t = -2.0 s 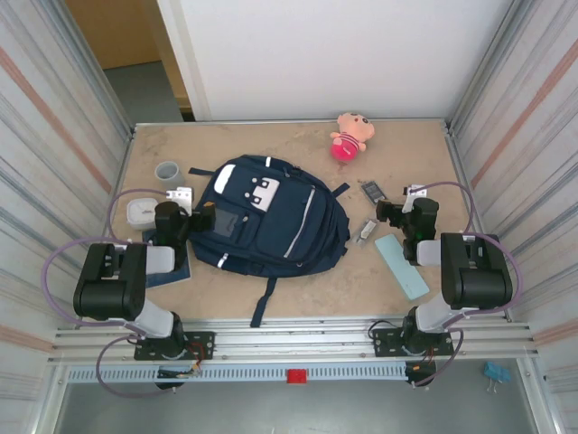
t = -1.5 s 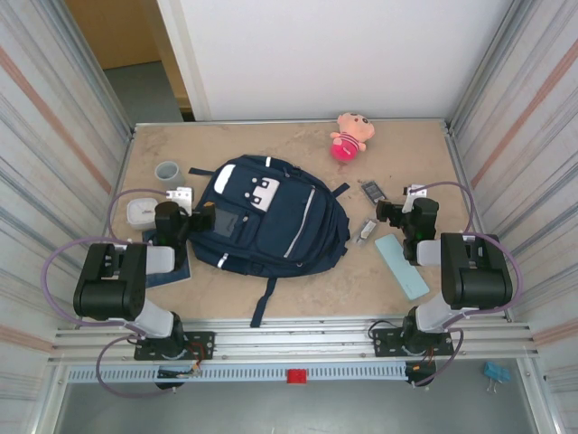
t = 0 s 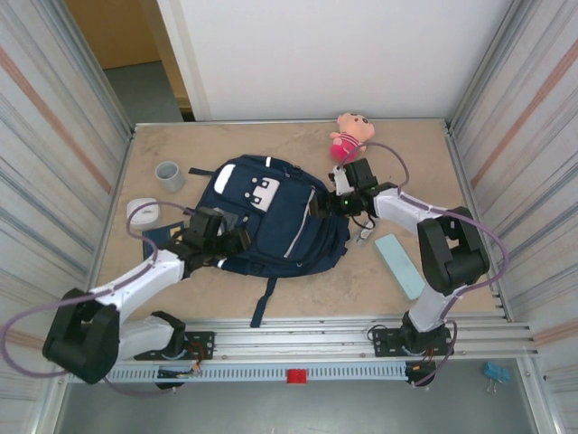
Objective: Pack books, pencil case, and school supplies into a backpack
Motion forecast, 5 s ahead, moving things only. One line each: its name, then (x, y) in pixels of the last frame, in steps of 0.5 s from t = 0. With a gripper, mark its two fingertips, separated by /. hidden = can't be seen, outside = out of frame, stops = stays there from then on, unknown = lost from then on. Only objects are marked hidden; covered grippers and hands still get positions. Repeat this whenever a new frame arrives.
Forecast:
navy blue backpack: (269, 216) (279, 211) (269, 222) (268, 222) (261, 223) (260, 223) (260, 223) (260, 223) (260, 223) (262, 221) (265, 212)
robot's left gripper: (225, 244)/(244, 238) (231, 213)/(249, 206) (225, 197)/(246, 191) (230, 216)/(251, 215) (258, 225)/(273, 244) (271, 226)/(276, 253) (268, 224)/(271, 252) (260, 229)/(263, 257) (254, 232)/(258, 261) (251, 231)/(255, 256) (273, 236)/(273, 240)
robot's right gripper: (312, 210)/(335, 208) (304, 227)/(327, 228) (274, 260)/(298, 257) (296, 223)/(316, 226) (291, 236)/(308, 240) (319, 238)/(336, 242) (320, 240)/(338, 242) (320, 241)/(338, 243) (319, 238)/(337, 240) (318, 239)/(335, 241) (316, 241)/(332, 242)

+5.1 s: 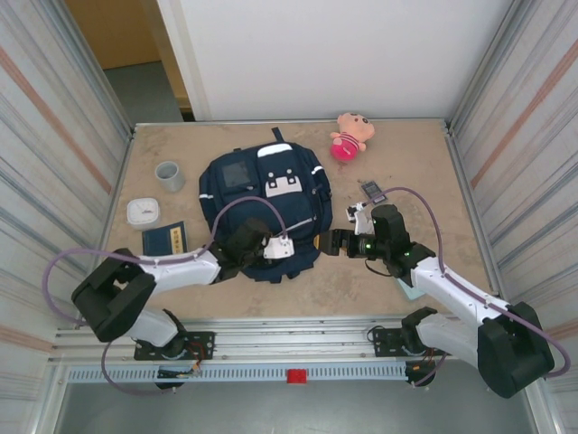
navy blue backpack: (266, 210) (260, 223) (247, 231) (248, 230) (250, 230) (254, 229) (266, 223) (274, 220) (271, 221) (268, 221) (266, 222)
robot's left gripper: (272, 237)/(272, 238) (242, 227)/(242, 228) (223, 224)/(223, 225) (224, 227)/(224, 227) (220, 221)/(220, 221) (229, 216)/(230, 217) (260, 215)/(261, 216) (256, 216)/(257, 217) (258, 221)/(258, 222) (253, 220)/(266, 232) (266, 249)/(282, 255)
robot's right gripper: (316, 241)/(332, 241) (321, 224)/(339, 219) (310, 248)/(323, 234) (304, 240)/(312, 229) (307, 232)/(307, 231) (304, 248)/(305, 247) (288, 262)/(288, 261) (310, 242)/(324, 250) (302, 232)/(308, 240) (299, 229)/(300, 230) (291, 226)/(292, 226)

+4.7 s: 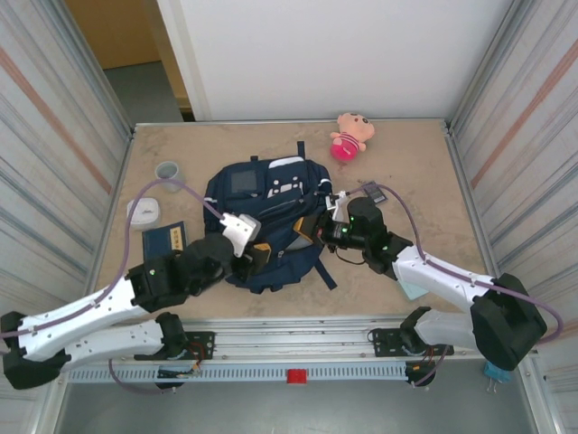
navy blue backpack: (267, 222) (266, 222) (266, 222) (266, 222) (266, 223) (267, 224) (270, 224) (275, 222) (281, 223) stops
robot's left gripper: (251, 234)/(266, 244) (265, 250)/(281, 253) (270, 261)/(284, 263) (269, 259)/(281, 260) (273, 257)/(273, 257) (266, 259)/(266, 259) (278, 262)/(278, 262) (249, 263)/(249, 263) (255, 264)/(255, 264) (260, 270)/(260, 270) (269, 268)/(269, 268)
robot's right gripper: (295, 226)/(295, 227) (289, 227)/(290, 228) (290, 228)/(291, 228) (289, 229)/(289, 230) (290, 231)/(291, 231) (298, 229)/(299, 229) (285, 231)/(290, 236) (304, 222)/(305, 223) (302, 220)/(303, 221) (310, 225)/(311, 226) (307, 228)/(308, 228)

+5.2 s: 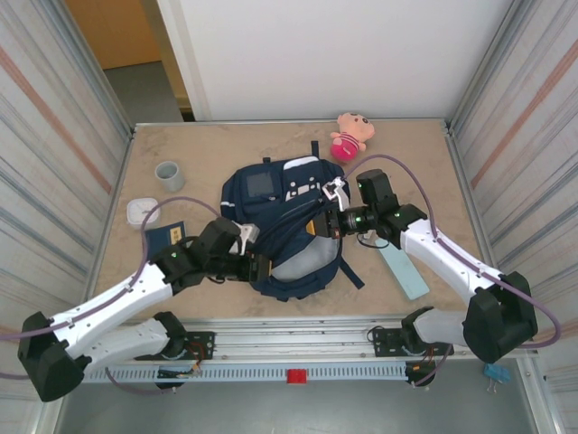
robot's left gripper: (261, 267)/(270, 268) (257, 275)/(270, 279) (267, 271)/(268, 271) (269, 268)/(269, 268) (269, 268)/(269, 268) (265, 272)/(265, 272) (265, 274)/(266, 274) (262, 262)/(263, 262) (263, 264)/(276, 270) (263, 276)/(277, 282) (265, 275)/(266, 275)
robot's right gripper: (307, 228)/(308, 228) (305, 227)/(306, 227) (303, 227)/(303, 226) (308, 230)/(309, 229) (316, 228)/(316, 227) (315, 225)/(315, 225) (315, 226)/(315, 225) (315, 212)/(315, 212) stops

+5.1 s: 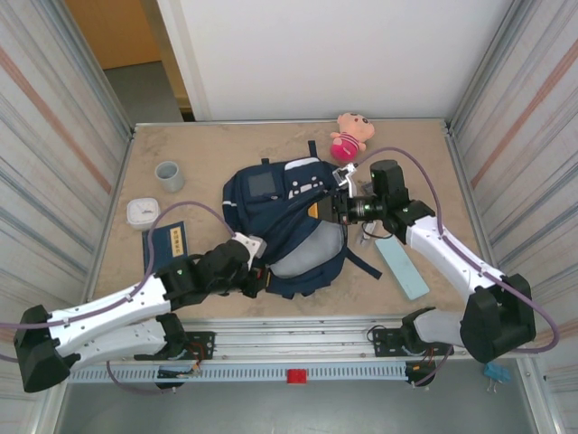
navy blue backpack: (287, 225) (290, 226) (294, 227) (295, 239) (291, 237) (286, 228) (281, 218) (296, 231) (298, 232) (299, 232) (295, 224)
robot's left gripper: (267, 274)/(267, 274) (281, 272)/(281, 272) (260, 260)/(260, 260) (232, 241)/(232, 241) (227, 226)/(227, 226) (206, 222)/(223, 219) (193, 232)/(218, 225) (179, 242)/(200, 228) (228, 230)/(248, 230) (280, 228)/(298, 249) (287, 227)/(288, 227)
robot's right gripper: (309, 212)/(314, 213) (299, 231)/(307, 236) (304, 203)/(306, 204) (301, 193)/(302, 193) (302, 195)/(303, 195) (286, 195)/(287, 195) (279, 195)/(291, 199) (311, 247)/(329, 249) (304, 240)/(317, 242) (300, 232)/(309, 234) (311, 236)/(324, 241)

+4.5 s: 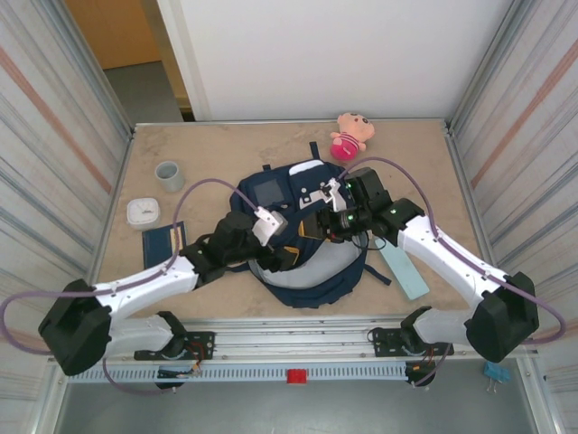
navy blue backpack: (299, 232) (295, 224) (293, 219) stops
blue book with yellow label: (166, 254) (166, 254) (166, 254) (166, 254) (166, 254) (183, 251) (196, 248) (194, 247) (193, 246) (195, 240) (192, 235)
robot's left gripper: (279, 228)/(297, 249) (288, 227)/(288, 227) (269, 222)/(286, 240) (189, 227)/(216, 220) (166, 251)/(195, 237) (197, 243)/(224, 234) (180, 235)/(202, 219) (173, 266)/(189, 248) (180, 271)/(194, 253) (183, 256)/(194, 239) (195, 246)/(202, 235)
robot's right gripper: (300, 232)/(309, 234) (310, 236)/(324, 241) (323, 238)/(336, 242) (299, 239)/(310, 241) (298, 224)/(313, 226) (285, 217)/(299, 215) (250, 231)/(263, 227) (216, 247)/(225, 240) (220, 247)/(224, 244) stops

